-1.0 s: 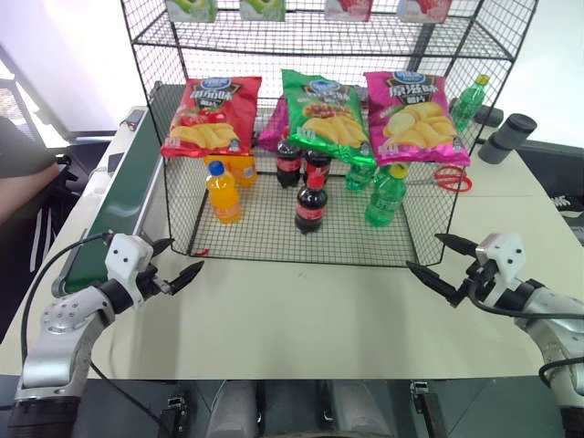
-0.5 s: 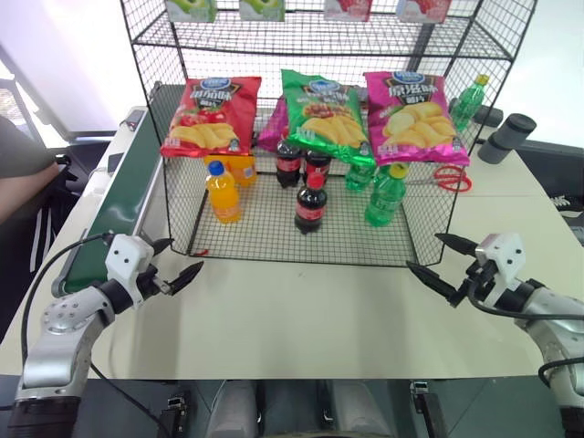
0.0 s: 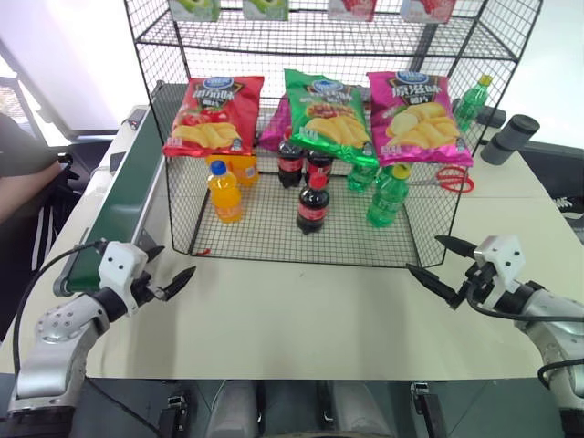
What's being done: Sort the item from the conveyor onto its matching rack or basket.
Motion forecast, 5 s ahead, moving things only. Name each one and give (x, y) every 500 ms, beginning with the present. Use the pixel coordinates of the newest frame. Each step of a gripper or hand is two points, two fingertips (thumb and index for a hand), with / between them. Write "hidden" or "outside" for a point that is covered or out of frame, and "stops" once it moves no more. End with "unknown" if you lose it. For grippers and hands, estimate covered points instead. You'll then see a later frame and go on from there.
cola bottle with red cap: (311, 204) (311, 204) (311, 204) (298, 212) (62, 120) (123, 70) (152, 78) (143, 98) (134, 118) (120, 145) (102, 178)
left gripper: (165, 246)/(196, 266) (165, 246)/(196, 267) (165, 246)/(196, 267) (166, 244)/(198, 265) (168, 240)/(200, 259) (139, 230)/(176, 241) (104, 221)/(147, 224) (94, 221)/(139, 220) (84, 220)/(131, 215) (84, 221)/(131, 216) (81, 227)/(127, 221)
right gripper: (434, 236)/(405, 264) (428, 236)/(400, 264) (428, 235)/(400, 264) (426, 233)/(398, 260) (425, 227)/(396, 255) (403, 218)/(377, 245) (381, 218)/(356, 246) (360, 222)/(334, 251) (339, 225)/(313, 255) (298, 236)/(277, 275) (297, 238)/(277, 278)
human hand: outside (62, 144)/(68, 130) (308, 183)/(330, 179) (294, 194)/(307, 192) (51, 67)/(69, 61) (103, 40)/(115, 31) outside outside outside outside outside

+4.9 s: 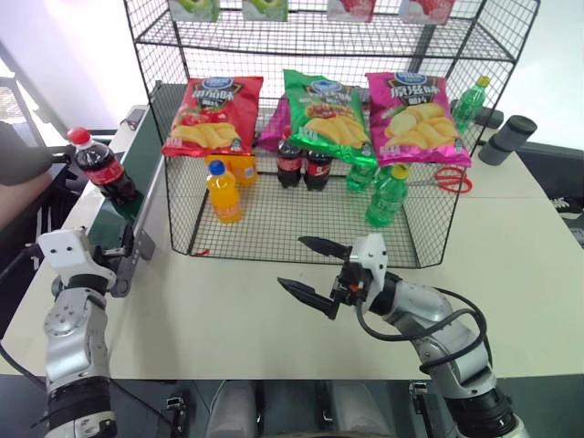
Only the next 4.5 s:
cola bottle with red cap: (106, 170) (85, 212) (67, 210) (187, 229) (277, 249) (298, 254) (328, 215) (313, 198) stops
left gripper: (82, 226)/(129, 221) (75, 228)/(121, 223) (66, 216)/(112, 210) (190, 237)/(222, 254) (284, 255)/(297, 285) (305, 258)/(316, 291) (272, 250)/(289, 285) (236, 235)/(265, 261) (237, 231)/(265, 257) (236, 228)/(266, 255)
right gripper: (297, 238)/(277, 278) (297, 238)/(277, 278) (296, 236)/(275, 275) (307, 234)/(288, 271) (305, 230)/(282, 269) (306, 235)/(280, 268) (336, 201)/(308, 217) (325, 190)/(297, 196) (327, 189)/(294, 196) (335, 193)/(300, 209)

